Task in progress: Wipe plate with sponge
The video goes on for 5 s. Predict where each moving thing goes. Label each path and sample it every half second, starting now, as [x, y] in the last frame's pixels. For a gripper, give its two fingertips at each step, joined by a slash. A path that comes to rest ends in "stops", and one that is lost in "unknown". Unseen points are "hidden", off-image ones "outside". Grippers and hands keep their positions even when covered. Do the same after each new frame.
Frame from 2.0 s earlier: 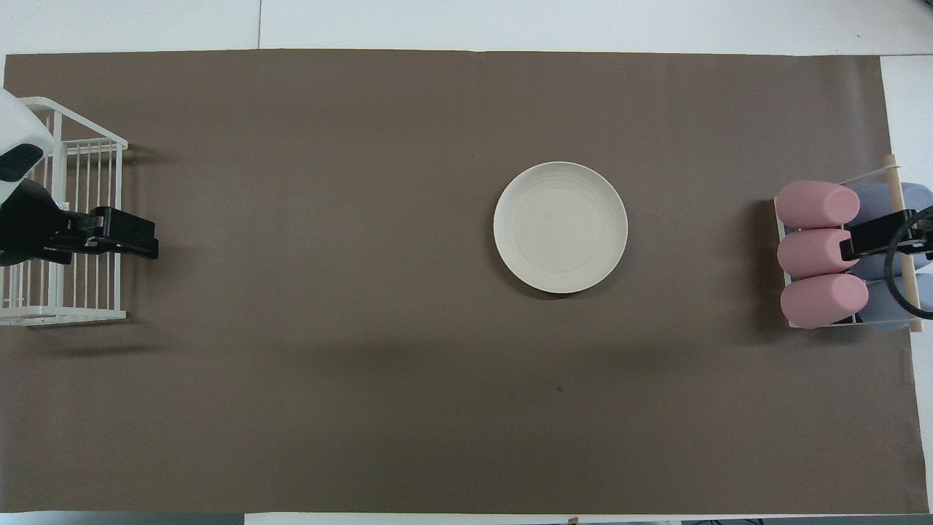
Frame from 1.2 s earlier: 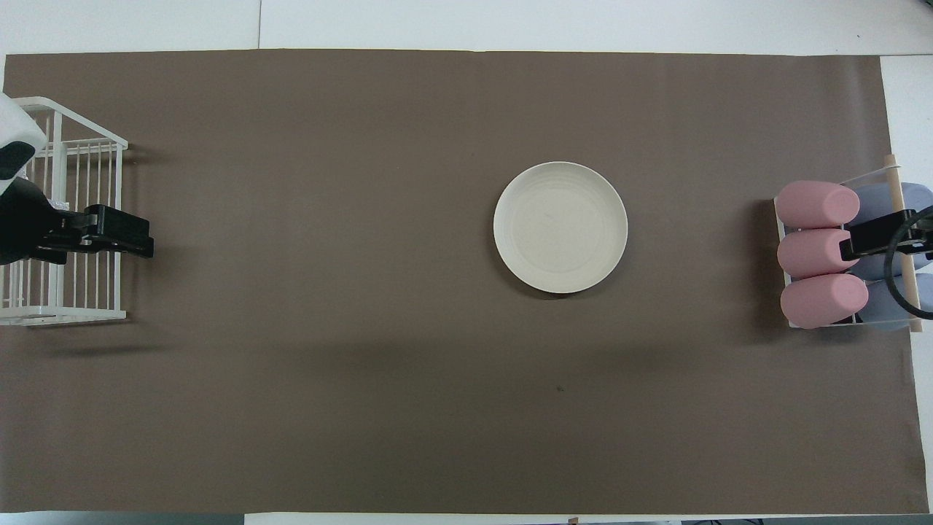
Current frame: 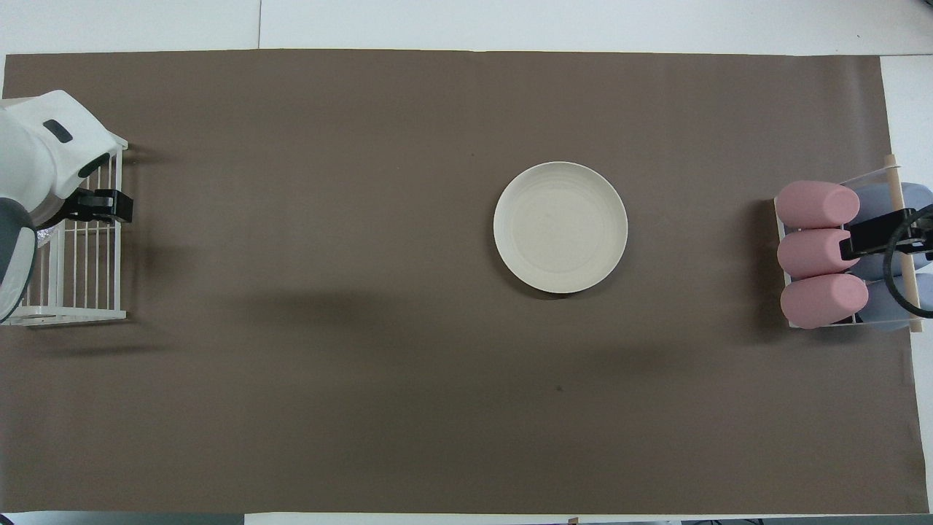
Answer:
silver mesh sponge: [28, 203] hidden hidden [28, 203] [28, 203] [28, 203] [24, 189] [13, 168] hidden [123, 201] [204, 206]
robot's left gripper: [101, 215]/[9, 209] [91, 182]/[5, 165] [86, 212]/[8, 197] [87, 239]/[10, 229] [70, 233]/outside [39, 226]/[32, 225] [33, 219]/[31, 218] [11, 192]/[8, 192] [18, 171]/[15, 171] [96, 187]/[93, 188] [215, 200]/[213, 201]
robot's right gripper: [927, 248]/[847, 249] [927, 249]/[847, 248] [927, 249]/[847, 248] [927, 249]/[847, 248] [922, 249]/[842, 248] [922, 249]/[842, 247] [922, 250]/[842, 246] [922, 254]/[841, 247] [922, 259]/[841, 242] [899, 298]/[826, 251] [845, 328]/[790, 258]

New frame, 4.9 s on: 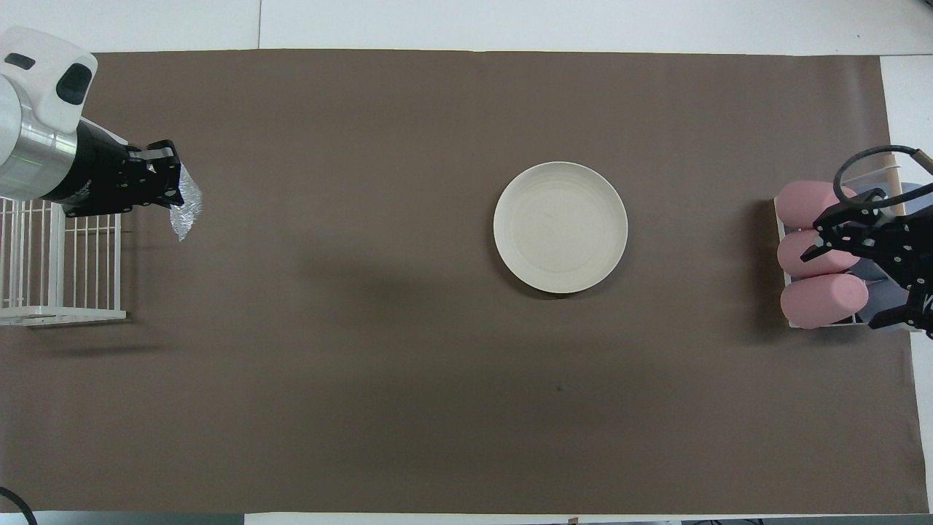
silver mesh sponge: [181, 203] [274, 214] [375, 237] [451, 274] [467, 301] [466, 308] [463, 312] [459, 313] [456, 314] [457, 316] [483, 309]
robot's left gripper: [190, 198]/[188, 199] [289, 208]/[287, 210] [373, 238]/[372, 240] [427, 259]/[426, 261] [440, 304]/[440, 305] [434, 305]/[433, 306] [434, 309]/[433, 310] [433, 311]/[432, 313] [431, 311]/[431, 312] [430, 312]/[425, 322] [380, 291]/[359, 322]
robot's right gripper: [863, 320]/[802, 255] [771, 349]/[724, 275] [739, 345]/[705, 269] [623, 352]/[613, 270] [534, 353]/[531, 273] [490, 354]/[488, 277] [485, 346]/[487, 268] [474, 331]/[478, 277] [470, 312]/[470, 303] [470, 312]/[470, 304] [510, 303]/[509, 296]

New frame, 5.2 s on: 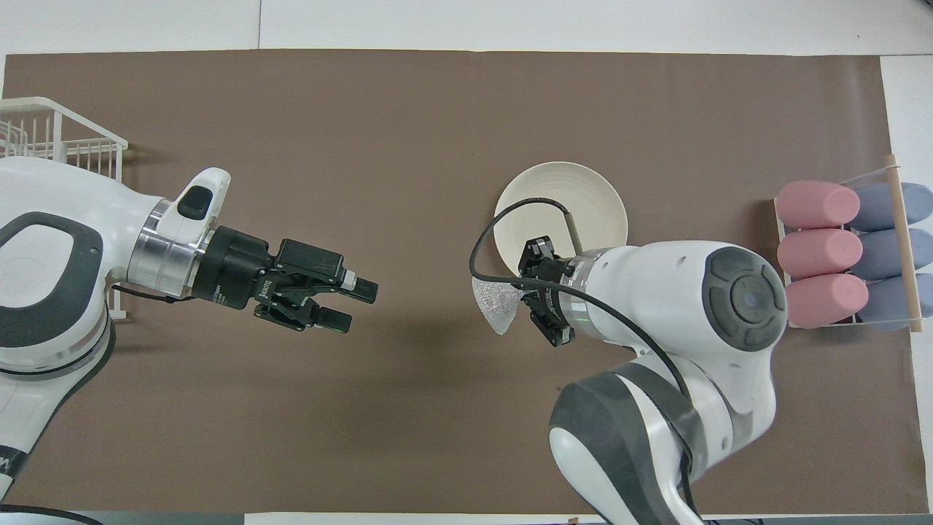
silver mesh sponge: [504, 302] [534, 274] [543, 264] [584, 251] [531, 261] [572, 244] [559, 246] [519, 257] [513, 256] [511, 283] [447, 332]
robot's left gripper: [362, 293]/[334, 319] [315, 287]/[269, 302] [268, 285]/[211, 291] [260, 285]/[202, 289] [260, 284]/[202, 289] [260, 282]/[202, 287] [261, 281]/[202, 287] [261, 281]/[203, 287] [262, 280]/[203, 287] [306, 257]/[265, 283] [324, 238]/[307, 282]
robot's right gripper: [529, 278]/[528, 272] [549, 263]/[548, 258] [555, 254]/[553, 249] [588, 240]/[586, 235] [537, 250]/[536, 245] [582, 230]/[580, 225] [566, 235]/[564, 231] [531, 246]/[529, 242] [527, 245]/[525, 240] [542, 282]/[541, 274] [472, 328]/[471, 320]

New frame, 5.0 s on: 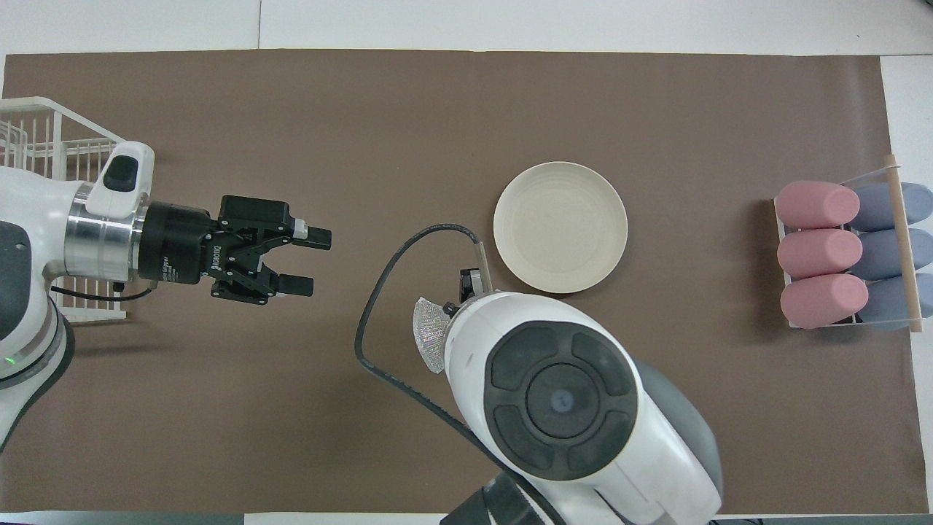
silver mesh sponge: [445, 334] [452, 321] [452, 320] [456, 319] [463, 317] [460, 308] [416, 293] [348, 273] [253, 248] [119, 223] hidden
robot's left gripper: [326, 239]/[309, 283] [421, 286]/[396, 324] [434, 299]/[412, 326] [442, 314]/[439, 318] [442, 315]/[440, 316] [436, 310]/[435, 311] [401, 297]/[400, 298] [328, 272]/[327, 273] [234, 244]/[232, 245] [113, 215]/[110, 215] outside
robot's right gripper: [472, 328]/[471, 320] [475, 317]/[475, 310] [475, 317]/[474, 309] [476, 316]/[475, 309] [496, 319]/[491, 295] [617, 323]/[580, 253] [759, 289]/[695, 237] [803, 270]/[726, 241] [872, 234]/[792, 228] [918, 228]/[836, 227] [924, 225]/[843, 224]

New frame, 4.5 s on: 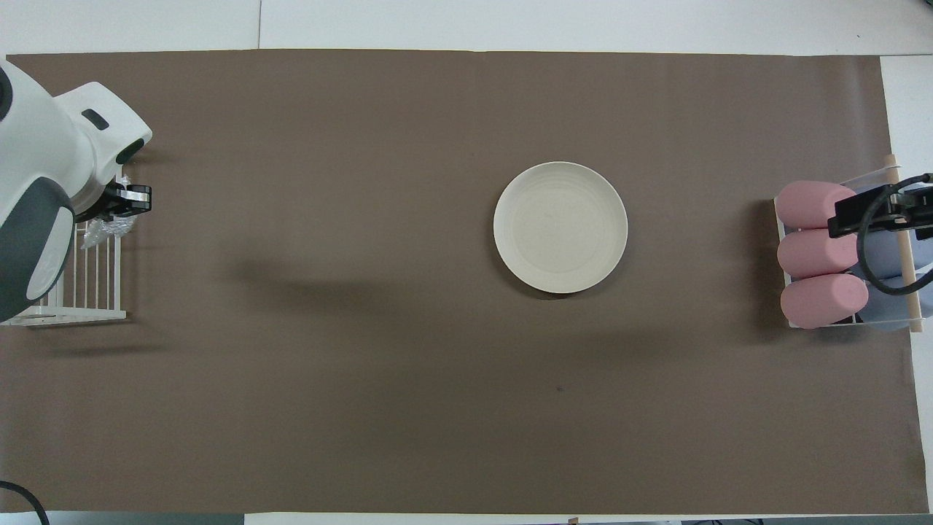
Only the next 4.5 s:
silver mesh sponge: [109, 222] hidden hidden hidden hidden hidden hidden hidden [50, 197] [50, 197]
robot's left gripper: [104, 213]/[101, 213] outside [7, 208]/[3, 208] [36, 210]/[32, 211] [72, 205]/[16, 209] [96, 190]/[20, 199] [119, 161]/[39, 179] [144, 182]/[67, 215] [157, 238]/[72, 255] [163, 287]/[77, 289]

